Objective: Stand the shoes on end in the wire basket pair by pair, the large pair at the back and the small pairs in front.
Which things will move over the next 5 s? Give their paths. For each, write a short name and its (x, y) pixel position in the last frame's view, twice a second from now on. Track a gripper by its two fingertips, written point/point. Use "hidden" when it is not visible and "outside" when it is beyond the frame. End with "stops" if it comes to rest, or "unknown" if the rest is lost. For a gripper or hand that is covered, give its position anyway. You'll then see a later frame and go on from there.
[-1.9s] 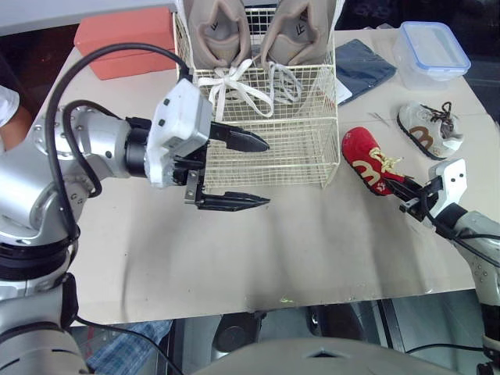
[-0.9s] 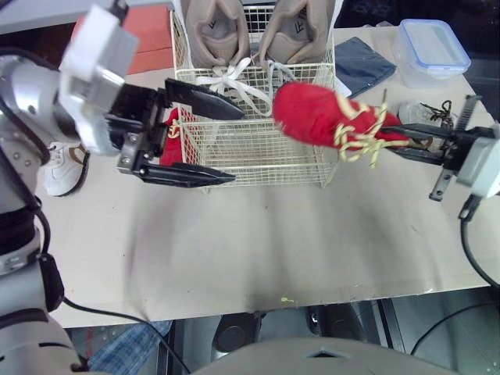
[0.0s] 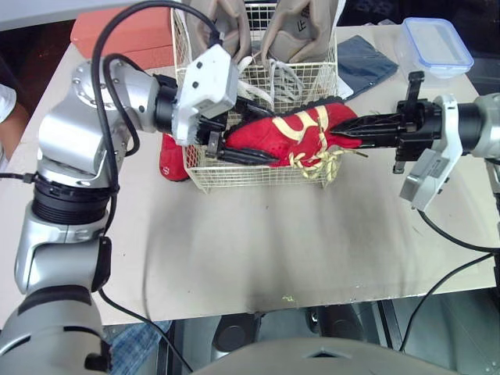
small red shoe with yellow laces: (295, 134) (310, 108) (324, 82) (334, 64) (333, 56) (327, 67) (319, 86) (314, 96) (309, 106) stops
left gripper: (275, 116)/(279, 159) (281, 101)/(290, 134) (287, 85)/(300, 109) (292, 74)/(308, 91) (270, 75)/(287, 113) (245, 75)/(265, 126) (231, 78)/(254, 126) (222, 82)/(246, 125) (213, 86)/(237, 124) (147, 113)/(176, 123) (139, 122)/(167, 122)
right gripper: (333, 136)/(329, 130) (337, 118)/(339, 110) (342, 99)/(348, 90) (344, 86)/(355, 76) (347, 75)/(358, 64) (342, 78)/(352, 68) (334, 97)/(349, 82) (332, 113)/(354, 87) (329, 130)/(360, 93) (308, 145)/(329, 84) (302, 146)/(321, 80)

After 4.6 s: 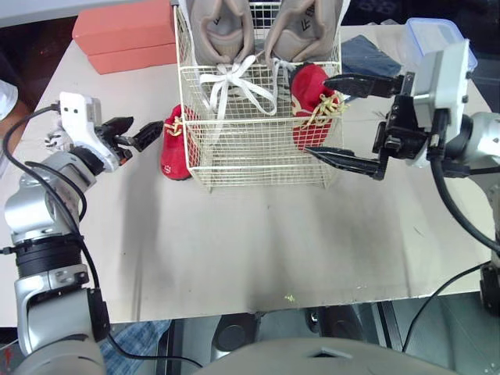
small red shoe with yellow laces: (177, 144) (177, 144) (177, 143) (142, 85) (152, 30) (200, 27) (262, 44) (292, 61) (292, 72) (291, 94) (289, 110)
left gripper: (134, 119)/(164, 123) (141, 123)/(167, 122) (161, 130)/(172, 130) (123, 78)/(128, 81) (112, 13)/(122, 14) (155, 2)/(171, 3) (222, 20)/(237, 23) (255, 49)/(272, 60) (257, 56)/(283, 91) (260, 71)/(271, 111) (263, 92)/(264, 120)
right gripper: (304, 148)/(323, 82) (302, 145)/(320, 80) (300, 143)/(319, 77) (298, 139)/(318, 75) (300, 124)/(324, 60) (303, 112)/(331, 54) (300, 86)/(327, 43) (294, 66)/(319, 44) (299, 72)/(318, 54) (300, 101)/(315, 78) (300, 122)/(312, 96)

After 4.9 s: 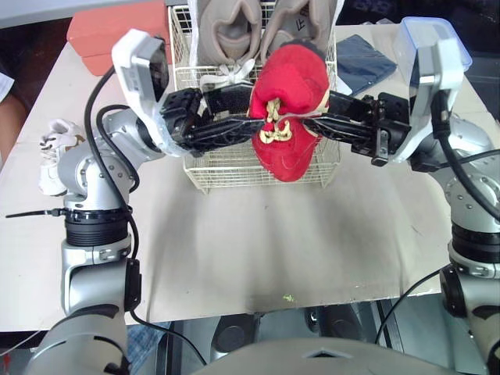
small red shoe with yellow laces: (290, 109) (280, 107) (260, 89) (244, 92) (229, 96) (225, 98) (227, 98) (225, 98) (221, 98) stops
small white shoe with brown trim: hidden hidden hidden hidden (430, 130) (430, 130) (430, 130) (430, 130) (428, 128) (424, 123) (432, 37)
left gripper: (266, 91)/(266, 122) (248, 90)/(253, 102) (229, 74)/(237, 82) (217, 81)/(225, 89) (204, 89)/(213, 96) (190, 87)/(211, 103) (181, 81)/(216, 113) (242, 104)/(257, 152) (266, 110)/(281, 164) (265, 111)/(281, 166) (248, 119)/(262, 165)
right gripper: (300, 121)/(312, 95) (303, 130)/(314, 94) (313, 134)/(327, 77) (316, 129)/(334, 69) (319, 124)/(341, 61) (325, 118)/(351, 57) (339, 115)/(370, 60) (423, 139)/(460, 123) (432, 144)/(463, 135) (438, 138)/(448, 134) (462, 70)/(471, 61)

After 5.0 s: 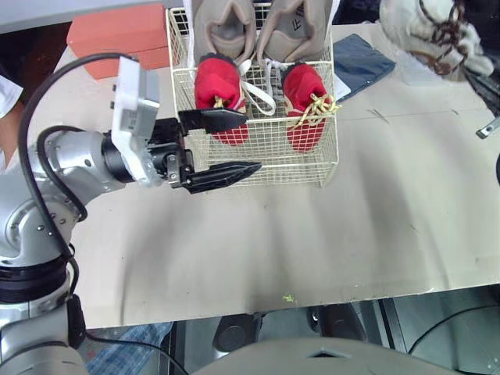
small white shoe with brown trim: (432, 37) (335, 120) (304, 136) (302, 122) (325, 70) (327, 74) (328, 83) (322, 100) (316, 122) (311, 136) (309, 142)
left gripper: (248, 119)/(262, 165) (250, 96)/(261, 153) (274, 116)/(281, 167) (274, 117)/(281, 141) (280, 86)/(297, 101) (285, 89)/(303, 105) (283, 96)/(302, 129) (260, 109)/(276, 152) (250, 124)/(264, 168) (250, 142)/(264, 184) (220, 141)/(238, 178)
right gripper: (462, 70)/(471, 61) (379, 125)/(378, 119) (346, 135)/(343, 130) (338, 142)/(342, 106) (343, 122)/(362, 80) (345, 90)/(368, 71) (351, 92)/(365, 78) (346, 106)/(358, 91) (333, 126)/(344, 110) (322, 145)/(337, 123) (315, 163)/(344, 121)

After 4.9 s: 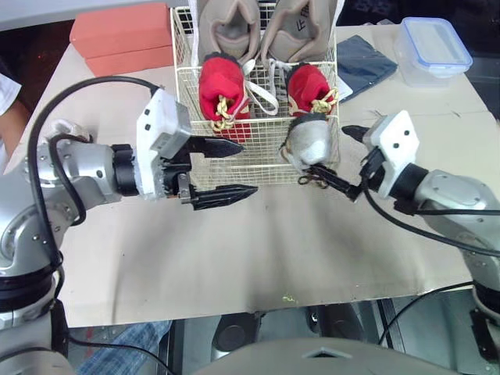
small white shoe with brown trim: (307, 143) (314, 140) (319, 138) stops
small white shoe with brown trim: (67, 157) (67, 157) (67, 157) (66, 157) (61, 159) (34, 104) (115, 21) (181, 13) (236, 24) (291, 35) (314, 74)
left gripper: (244, 148)/(258, 188) (155, 120)/(183, 148) (75, 118)/(113, 131) (34, 150)/(76, 149) (40, 166)/(66, 162) (21, 114)/(38, 110) (97, 20)/(118, 19) (160, 12)/(187, 24) (213, 27)/(247, 55) (266, 42)/(306, 85) (240, 45)/(260, 102)
right gripper: (309, 167)/(341, 129) (329, 153)/(352, 100) (334, 136)/(352, 72) (322, 124)/(339, 54) (317, 130)/(332, 61) (317, 135)/(331, 68) (315, 79)/(340, 24) (309, 46)/(335, 9) (302, 23)/(326, 4) (295, 0)/(317, 0) (310, 70)/(334, 47)

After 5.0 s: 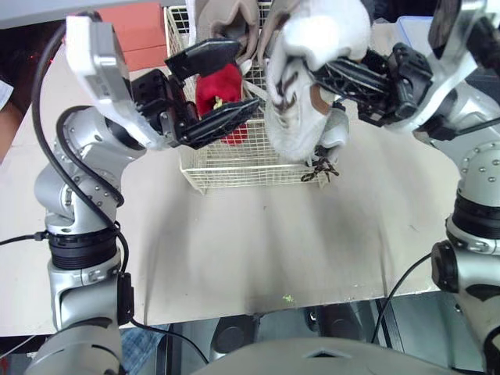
small white shoe with brown trim: (314, 74) (308, 77) (302, 80) (295, 86) (297, 119) (298, 145) (297, 141) (293, 137) (272, 114) (235, 106) (229, 116)
left gripper: (240, 45)/(260, 102) (248, 60)/(261, 111) (257, 74)/(263, 120) (259, 67)/(259, 133) (270, 64)/(245, 133) (284, 91)/(260, 148) (283, 104)/(264, 163) (272, 108)/(267, 134) (245, 93)/(248, 113) (208, 93)/(216, 108) (205, 104)/(214, 118)
right gripper: (310, 70)/(334, 47) (305, 79)/(330, 51) (301, 87)/(327, 55) (294, 101)/(320, 67) (301, 131)/(320, 100) (305, 154)/(320, 122) (302, 150)/(319, 120) (292, 168)/(319, 116) (331, 145)/(339, 90) (353, 138)/(358, 82) (359, 137)/(367, 79)

